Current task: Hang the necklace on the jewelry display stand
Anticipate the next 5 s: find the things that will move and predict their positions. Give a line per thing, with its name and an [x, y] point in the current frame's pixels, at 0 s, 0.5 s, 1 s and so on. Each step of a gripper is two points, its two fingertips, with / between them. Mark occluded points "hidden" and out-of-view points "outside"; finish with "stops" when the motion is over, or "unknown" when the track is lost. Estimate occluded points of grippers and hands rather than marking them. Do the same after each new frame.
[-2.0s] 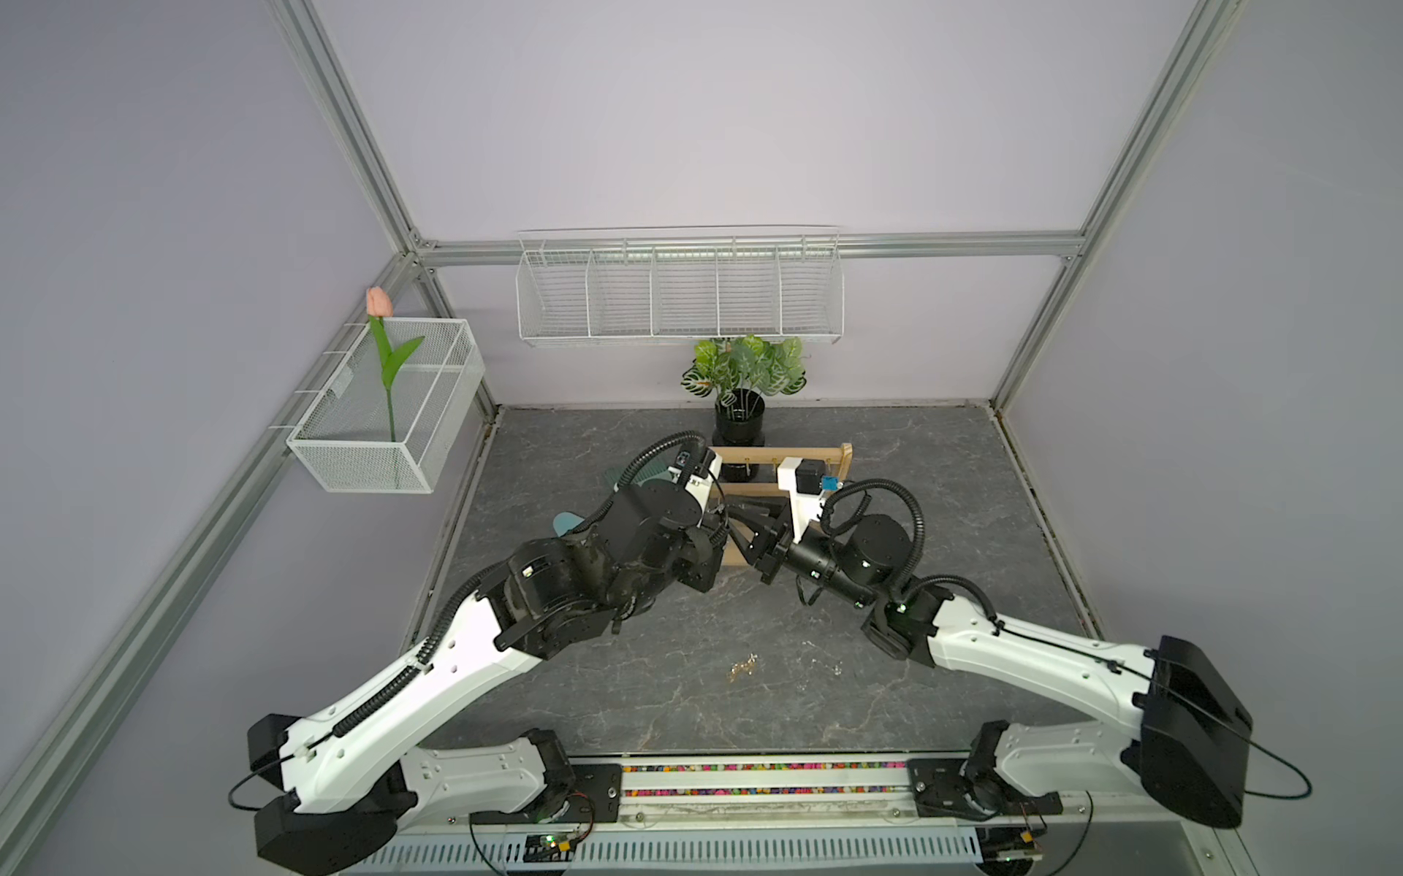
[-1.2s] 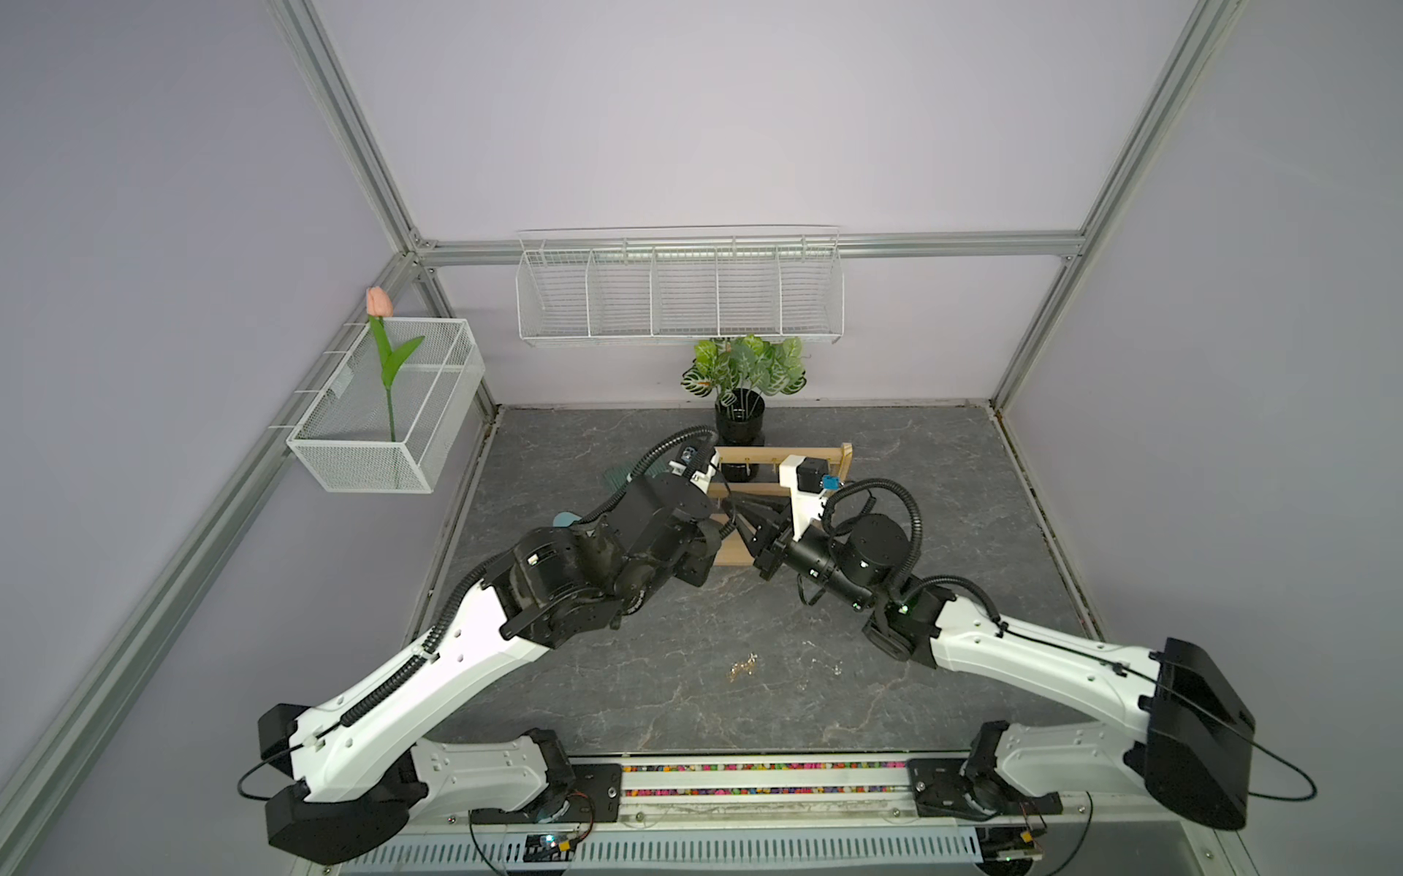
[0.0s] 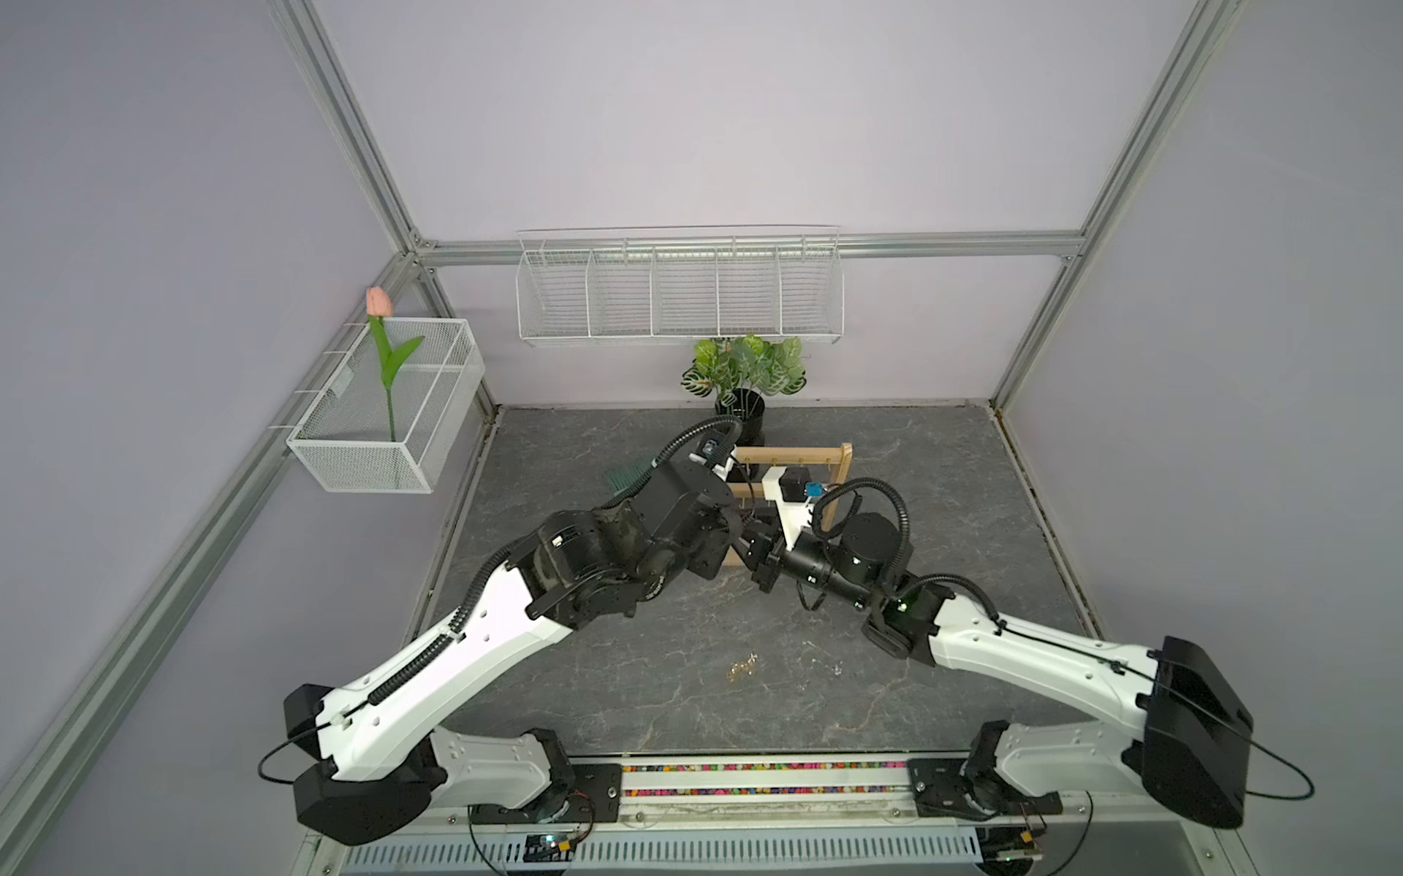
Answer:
robot's right gripper: [713, 520]/[718, 514] [720, 511]/[723, 507] [721, 512]/[726, 506] [715, 528]/[720, 518] [712, 532]/[717, 522] [716, 520]/[719, 515] [727, 510]/[729, 507] [723, 513]/[724, 512] [725, 505]/[726, 503] [726, 479]/[727, 478] [725, 478]/[726, 476]

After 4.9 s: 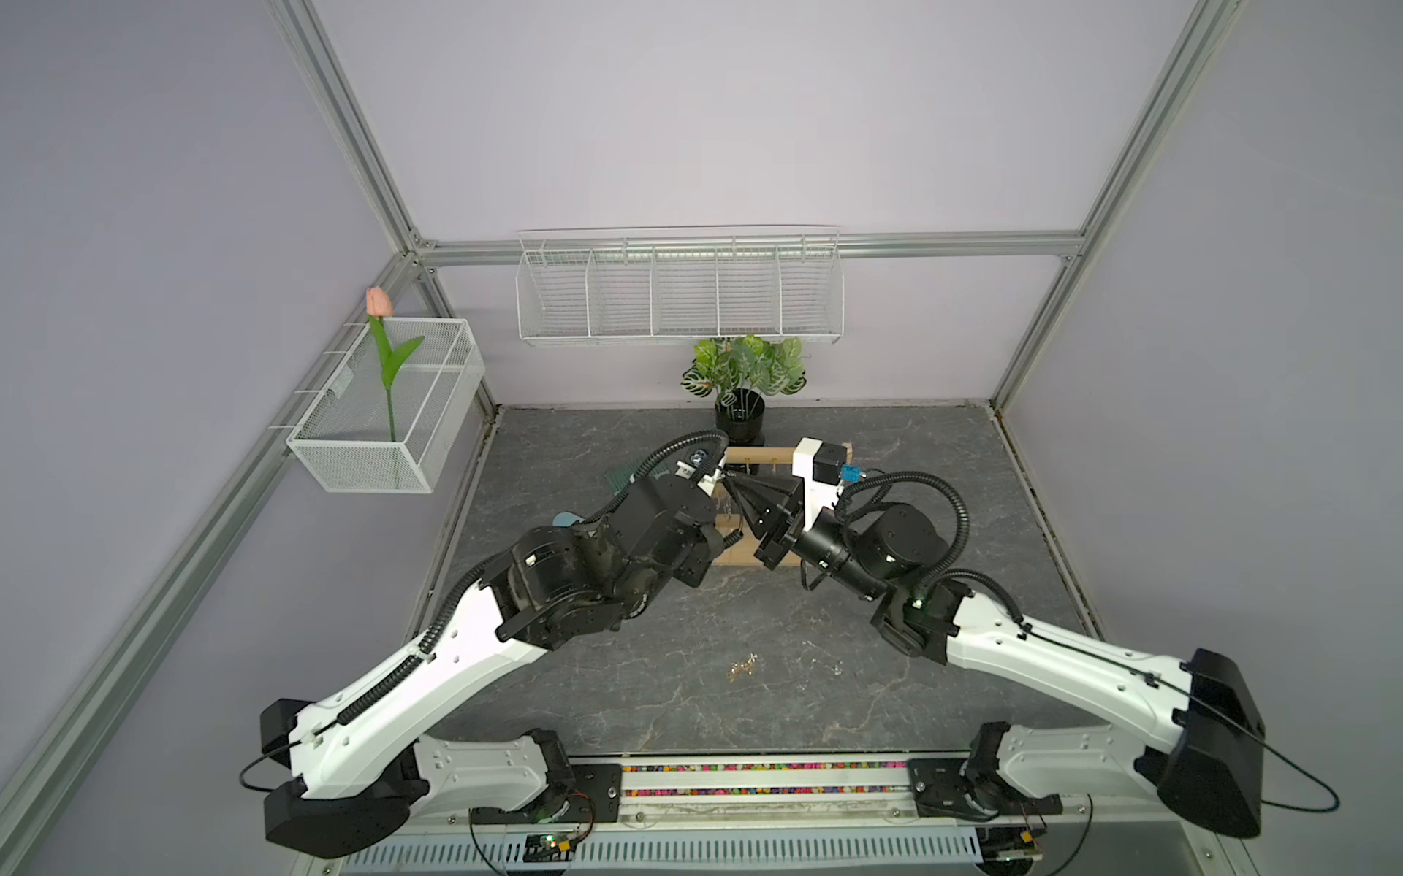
robot's left gripper: [691, 506]/[707, 514] [685, 498]/[706, 509] [705, 511]/[726, 522] [709, 525]/[728, 535] [705, 522]/[723, 530] stops

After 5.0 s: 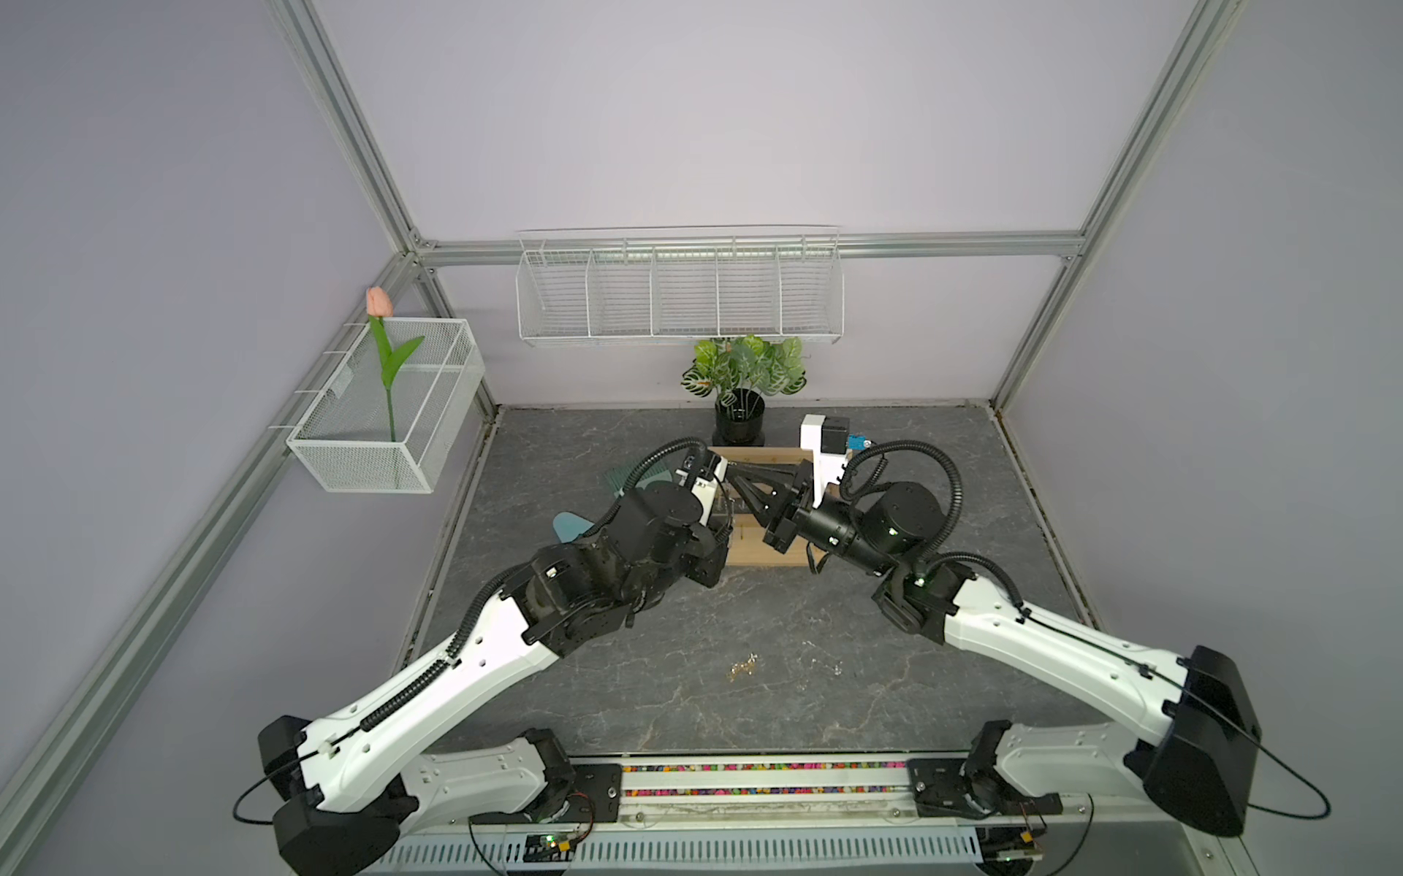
thin chain necklace: [730, 517] [730, 516] [730, 514] [728, 513] hidden hidden hidden hidden hidden [750, 541] [741, 539]
robot's left gripper: [712, 514]/[730, 522] [708, 509]/[729, 518] [711, 513]/[726, 519] [712, 511]/[724, 516] [717, 507]/[717, 508] [691, 471]/[691, 471] [716, 478]/[717, 479] [733, 476]/[733, 476] [737, 479]/[737, 479] [730, 476]/[730, 476] [724, 466]/[724, 466]

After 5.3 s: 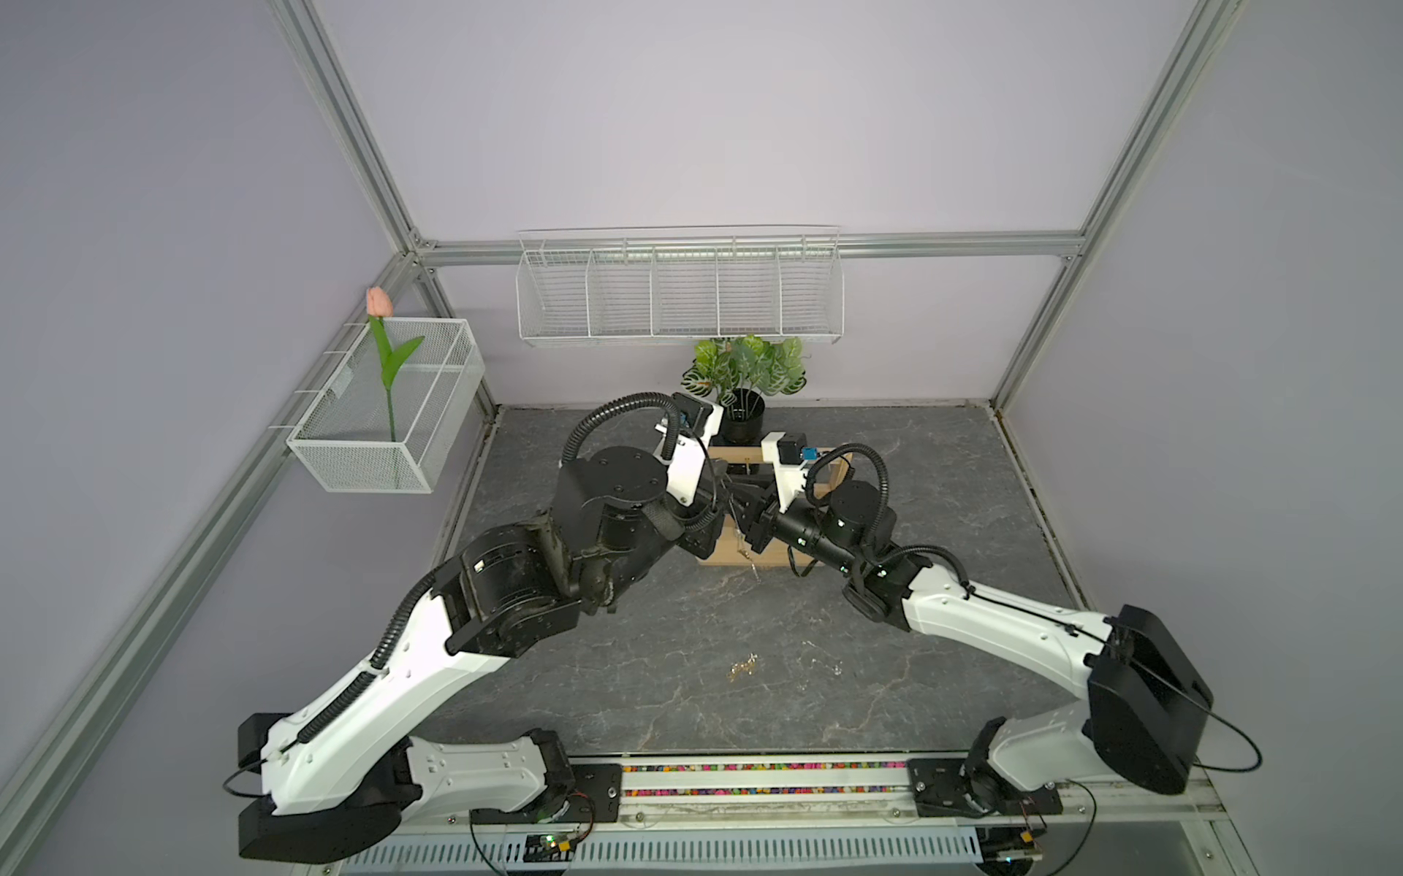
thin chain necklace: [741, 539] [736, 523] [733, 511] [732, 510] [727, 505] stops
robot's left gripper: [723, 465]/[724, 466] [711, 473]/[712, 473] [687, 483]/[687, 483] [694, 469]/[695, 469] [689, 459]/[689, 459] [687, 455]/[688, 455] [694, 455]/[694, 456] [697, 453]/[697, 453] [698, 451]/[699, 451] [703, 455]/[703, 455] [709, 455]/[710, 455]
robot's right gripper: [712, 484]/[718, 479] [738, 460]/[739, 459] [736, 454]/[737, 453] [729, 461]/[731, 460] [729, 455]/[731, 454] [724, 459]/[726, 458] [725, 458]/[727, 457] [726, 458]/[730, 456] [722, 465]/[730, 460] [713, 471]/[725, 461] [709, 470]/[718, 461]

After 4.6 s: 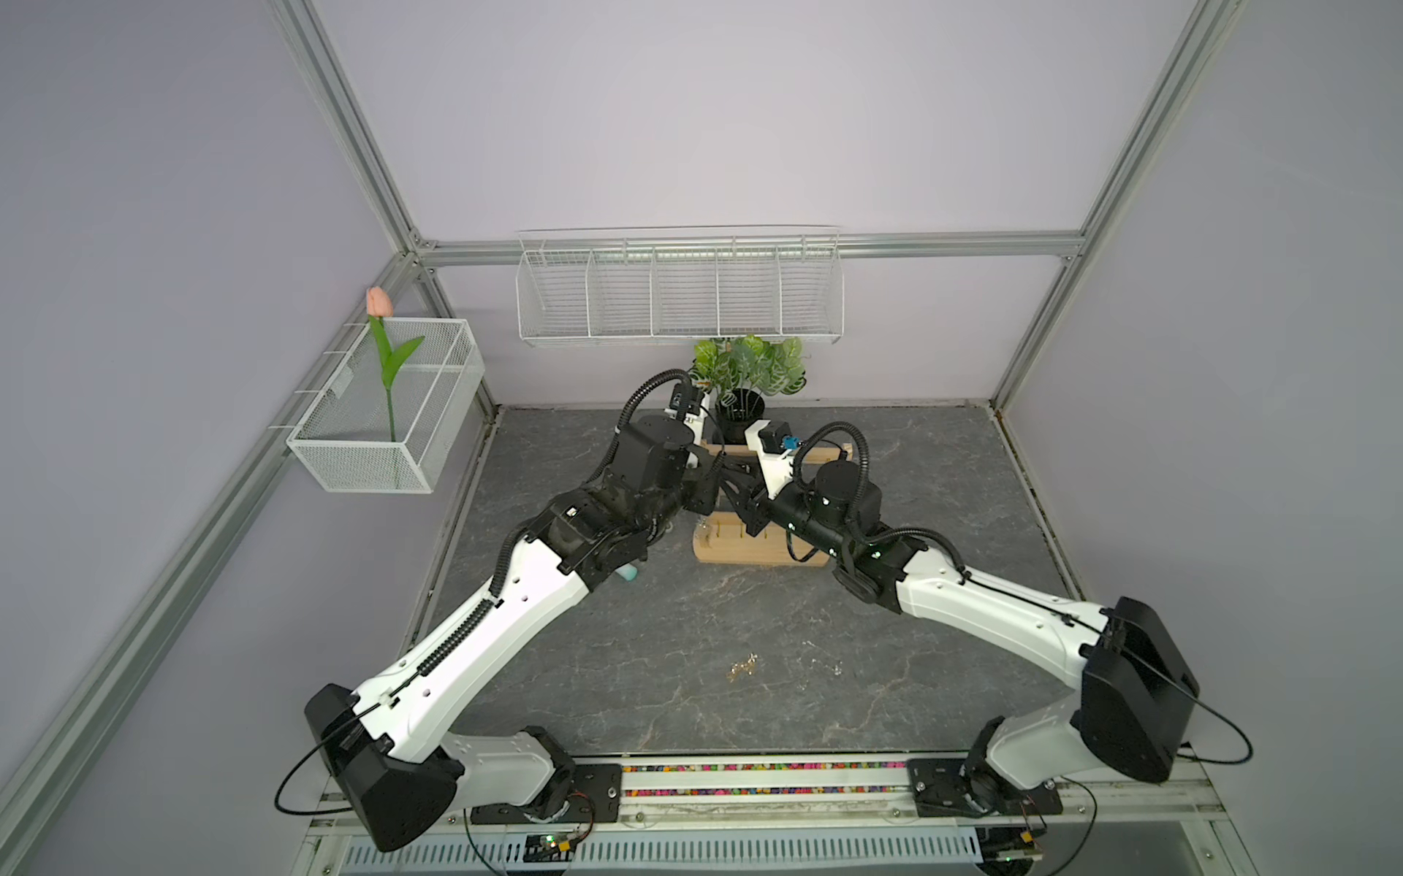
robot's right gripper: [712, 470]/[724, 460] [708, 470]/[718, 461] [706, 466]/[714, 460] [715, 457]/[717, 456] [723, 451]/[725, 450] [720, 446]/[722, 445] [724, 440]/[725, 439] [723, 438]/[724, 437] [718, 442]/[726, 437] [736, 455]/[759, 441] [757, 511]/[775, 501]

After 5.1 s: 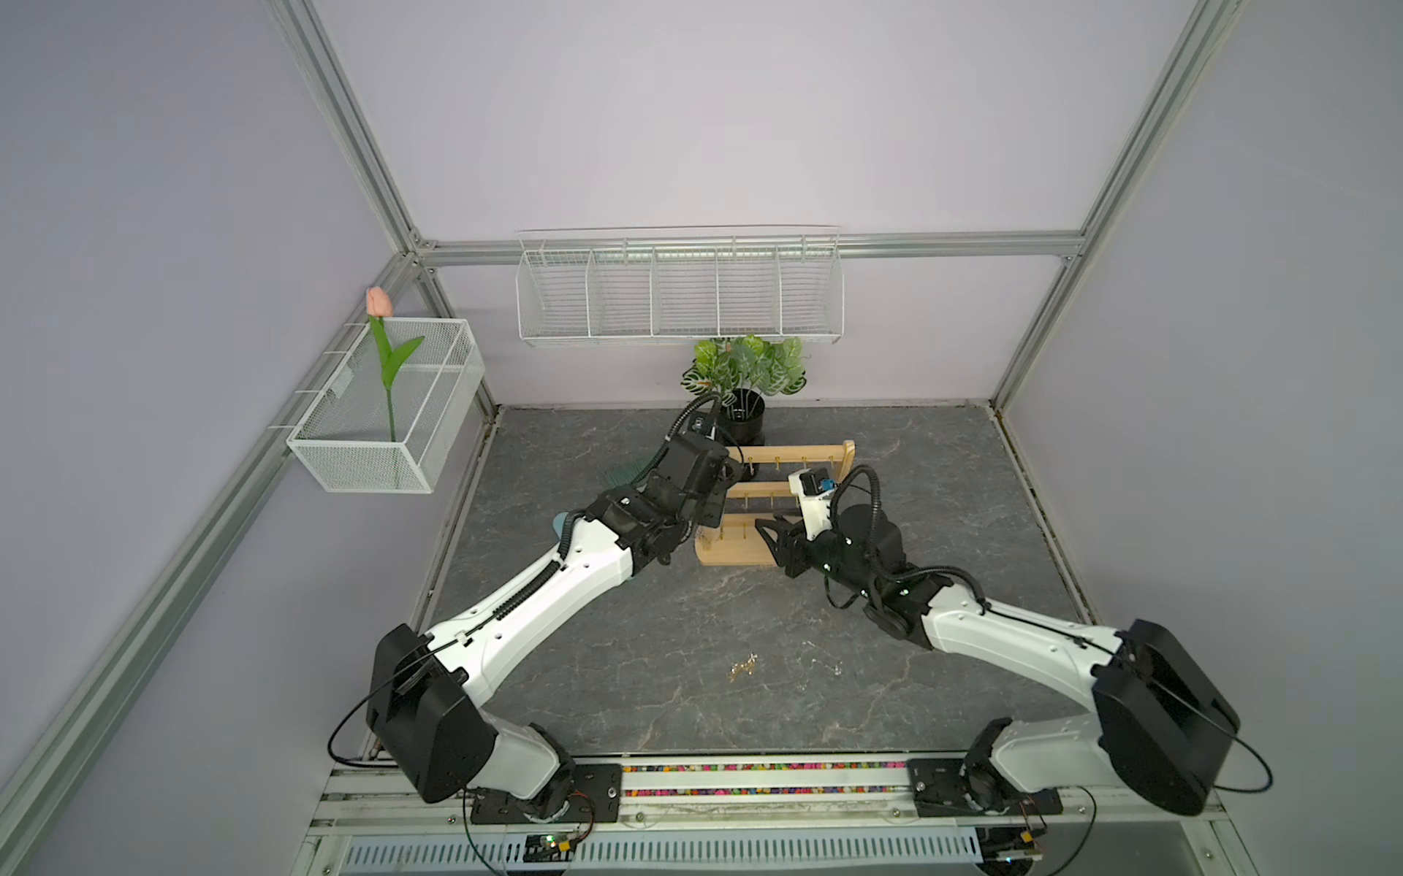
robot's right gripper: [756, 520]/[773, 511] [736, 531]/[751, 524] [721, 522]/[737, 516] [720, 516]/[724, 515] [725, 517]/[726, 517] [719, 520]/[721, 519] [721, 519]/[722, 519] [730, 516]/[731, 516] stops

